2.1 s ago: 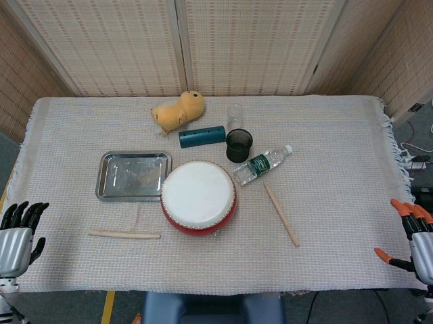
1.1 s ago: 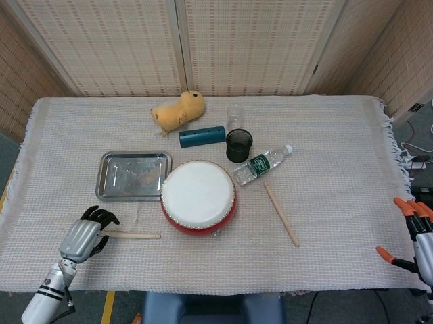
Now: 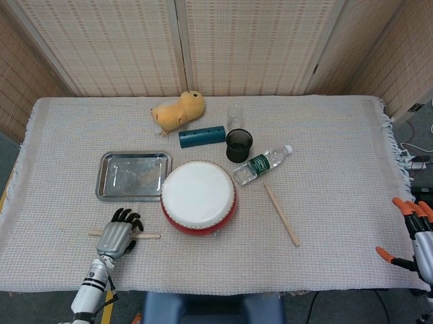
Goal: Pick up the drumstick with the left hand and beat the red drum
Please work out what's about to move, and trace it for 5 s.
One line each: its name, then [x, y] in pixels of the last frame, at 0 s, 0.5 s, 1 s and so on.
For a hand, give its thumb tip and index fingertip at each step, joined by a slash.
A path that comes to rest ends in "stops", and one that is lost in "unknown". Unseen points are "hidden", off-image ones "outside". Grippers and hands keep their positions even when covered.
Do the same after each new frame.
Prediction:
wooden drumstick: [124, 235] [125, 235] [124, 232] [119, 223] [115, 220] [111, 224] [111, 228] [117, 234] [125, 238] [127, 234] [133, 233]
left hand: [135, 241]/[142, 229] [136, 241]/[143, 233] [134, 237]/[139, 231] [124, 227]/[128, 218] [114, 223]/[124, 213] [111, 228]/[127, 219] [118, 230]/[132, 225] [134, 234]/[143, 232] [150, 239]/[156, 236] [153, 237]/[160, 237] [152, 241]/[159, 240]

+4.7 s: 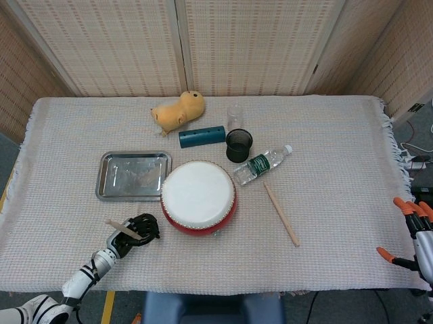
wooden drumstick: [127, 231] [137, 235] [138, 240] [140, 245] [140, 250] [146, 251] [148, 248] [135, 224] [131, 198] [142, 186] [145, 182]
left hand: [152, 236]/[159, 237] [153, 244]/[160, 242] [153, 257]/[158, 254] [158, 267]/[154, 264] [161, 274]/[149, 270] [162, 273]/[145, 270] [158, 262]/[142, 264] [137, 233]/[126, 237] [127, 204]/[120, 208] [137, 190]/[131, 192] [141, 188]/[134, 192]
right hand: [378, 248]/[395, 199] [376, 248]/[393, 199] [377, 248]/[395, 199] [377, 247]/[395, 198] [376, 247]/[394, 198] [376, 247]/[394, 198] [376, 247]/[394, 198] [379, 242]/[399, 193] [382, 240]/[404, 190] [382, 242]/[403, 193] [383, 244]/[405, 194]

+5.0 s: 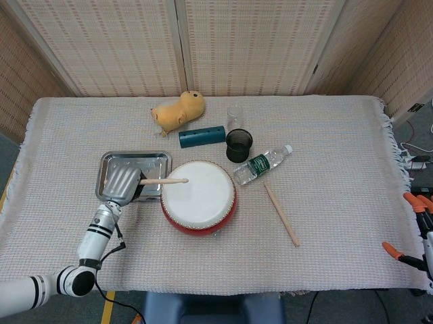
wooden drumstick: [145, 182] [147, 186] [151, 191] [154, 194] [151, 193] [148, 191] [147, 186] [149, 185] [151, 190] [150, 188] [150, 186]
left hand: [141, 188]/[134, 192] [142, 190]/[136, 193] [147, 194]/[140, 197] [150, 197]/[143, 200] [147, 195]/[140, 198] [144, 193]/[138, 197] [143, 191]/[137, 194] stops

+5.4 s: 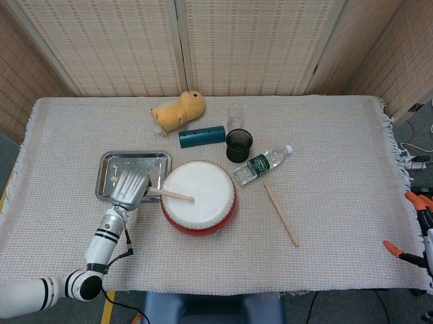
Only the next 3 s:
wooden drumstick: [152, 189] [127, 165] [128, 162] [133, 164] [135, 168] [135, 173] [135, 176]
left hand: [147, 192]/[141, 195] [123, 171]/[116, 173] [123, 166]/[117, 169] [130, 169]/[125, 169] [132, 174]/[135, 159] [129, 176]/[137, 141] [127, 172]/[131, 135]

